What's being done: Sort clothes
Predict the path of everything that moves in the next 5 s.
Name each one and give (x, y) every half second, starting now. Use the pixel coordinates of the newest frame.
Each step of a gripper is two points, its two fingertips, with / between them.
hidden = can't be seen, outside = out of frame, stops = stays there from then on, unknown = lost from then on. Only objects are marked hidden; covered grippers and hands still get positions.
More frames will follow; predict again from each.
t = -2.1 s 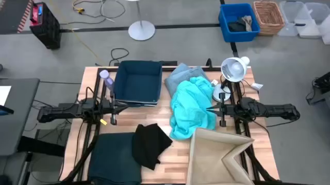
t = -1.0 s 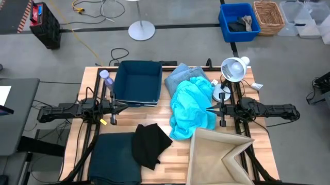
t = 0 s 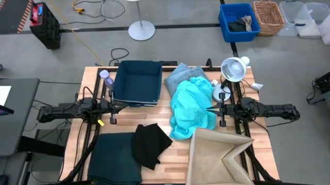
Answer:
black garment: (150, 144) (150, 144) (150, 144) (150, 144) (150, 144) (153, 142) (155, 144) (155, 134) (153, 106) (145, 72) (148, 73)
robot's left gripper: (128, 105)/(128, 105) (122, 98)/(122, 98) (129, 101)/(129, 101) (144, 125)/(143, 128) (145, 134)/(146, 140) (146, 133)/(146, 140) (148, 136)/(148, 141) (154, 133)/(154, 133) (150, 90)/(150, 90) (133, 58)/(134, 59) (144, 65)/(144, 65)
robot's right gripper: (207, 111)/(206, 109) (206, 111)/(206, 109) (206, 111)/(206, 109) (207, 107)/(207, 105) (211, 104)/(211, 102) (214, 104)/(214, 103) (218, 97)/(218, 95) (214, 95)/(213, 93) (210, 93)/(209, 91) (205, 91)/(205, 89) (213, 77)/(212, 75)

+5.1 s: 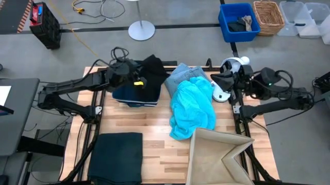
black garment: (149, 76) (140, 85) (139, 85) (139, 85) (139, 85) (139, 85) (139, 85) (139, 85) (139, 85) hidden hidden
dark green folded garment: (117, 159) (117, 159) (117, 159) (117, 159) (117, 159) (117, 159) (119, 158) (133, 143) (147, 103) (146, 82) (145, 81)
robot's left gripper: (142, 65)/(143, 65) (134, 70)/(137, 72) (137, 97)/(140, 102) (119, 124)/(120, 132) (121, 132)/(122, 141) (122, 137)/(122, 146) (121, 140)/(121, 141) (134, 130)/(134, 131) (130, 94)/(130, 95) (134, 71)/(134, 72) (135, 75)/(136, 75)
robot's right gripper: (212, 77)/(211, 75) (187, 85)/(187, 83) (182, 87)/(182, 81) (185, 80)/(186, 74) (185, 80)/(185, 74) (185, 84)/(184, 77) (184, 84)/(184, 77) (184, 75)/(184, 69) (184, 76)/(184, 69) (184, 74)/(184, 67) (184, 79)/(184, 73)

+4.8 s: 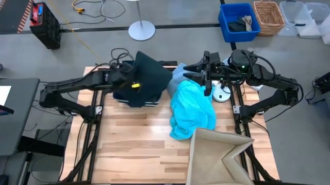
turquoise shorts: (192, 108) (192, 108) (192, 108) (192, 108) (193, 108) (194, 108) (197, 108) (221, 116) (226, 131) (218, 139) (217, 142)
navy fabric bin: (138, 83) (143, 86) (147, 88) stops
robot's left gripper: (135, 73)/(136, 73) (135, 80)/(137, 81) (128, 74)/(136, 78) (133, 79)/(139, 84) (136, 85)/(141, 91) (136, 85)/(141, 92) (143, 86)/(149, 94) (157, 90)/(162, 98) (159, 91)/(165, 98) (159, 91)/(165, 98) (161, 97)/(165, 105)
robot's right gripper: (184, 75)/(184, 68) (184, 88)/(184, 81) (181, 104)/(183, 96) (181, 102)/(185, 95) (182, 104)/(186, 99) (186, 105)/(187, 105) (199, 96)/(199, 96) (257, 116)/(257, 116) (252, 153)/(252, 153) (225, 175)/(225, 175) (204, 182)/(204, 175)

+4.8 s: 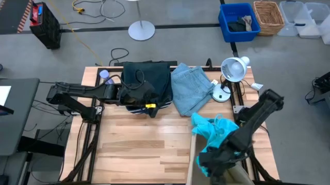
turquoise shorts: (217, 142) (217, 142) (218, 139) (218, 138) (219, 138) (219, 138) (219, 139) (216, 139) (213, 138) (210, 138) (209, 137)
beige fabric bin: (219, 161) (219, 161) (219, 161) (219, 161) (219, 161) (219, 161) (219, 161) (216, 161) (213, 160) (210, 160) (208, 160)
robot's left gripper: (161, 96)/(165, 103) (162, 100)/(165, 108) (162, 102)/(164, 111) (162, 101)/(165, 110) (162, 100)/(165, 108) (161, 96)/(165, 103) (161, 92)/(166, 99) (161, 94)/(166, 101) stops
robot's right gripper: (209, 179)/(208, 176) (204, 184)/(205, 174) (210, 169)/(213, 161) (211, 137)/(215, 129) (215, 123)/(219, 116) (218, 133)/(222, 126) (215, 137)/(218, 131) (215, 137)/(216, 136) (213, 133)/(214, 130) (205, 137)/(207, 131) (204, 135)/(205, 134)

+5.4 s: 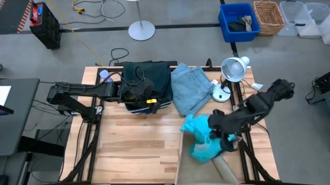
turquoise shorts: (207, 137) (220, 146) (224, 156) (212, 159) (212, 158) (212, 158) (211, 159) (210, 160) stops
robot's left gripper: (161, 94)/(166, 100) (160, 94)/(165, 101) (160, 94)/(165, 100) (161, 94)/(165, 101) (160, 97)/(165, 105) (161, 99)/(164, 107) (159, 102)/(162, 110) (160, 101)/(163, 109) (153, 100)/(155, 109) (151, 98)/(154, 107) (151, 95)/(155, 102)
robot's right gripper: (209, 139)/(209, 139) (242, 157)/(241, 157) (263, 156)/(261, 155) (210, 151)/(209, 151) (207, 151)/(207, 149) (203, 160)/(204, 151) (216, 158)/(216, 149) (202, 161)/(203, 152) (194, 143)/(196, 134) (189, 109)/(193, 103) (177, 98)/(182, 93)

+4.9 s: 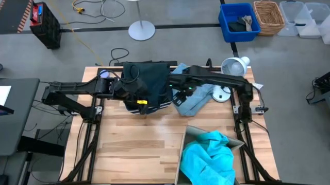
light blue denim garment: (189, 88) (189, 88) (189, 89) (189, 89) (189, 89) (190, 95) (191, 94) (192, 93) (194, 93) (197, 93) (200, 90)
robot's left gripper: (151, 95)/(155, 103) (151, 94)/(155, 101) (152, 92)/(157, 99) (152, 92)/(157, 99) (152, 92)/(157, 98) (152, 92)/(157, 98) (152, 92)/(157, 99) (156, 92)/(159, 102) (162, 95)/(165, 104) (164, 94)/(167, 104) (165, 93)/(168, 102)
robot's right gripper: (181, 98)/(187, 93) (181, 102)/(186, 97) (182, 105)/(189, 101) (183, 108)/(190, 104) (185, 109)/(187, 108) (183, 109)/(183, 109) (186, 99)/(186, 99) (186, 98)/(186, 98) (188, 94)/(188, 94) (194, 86)/(194, 86) (205, 79)/(205, 79)

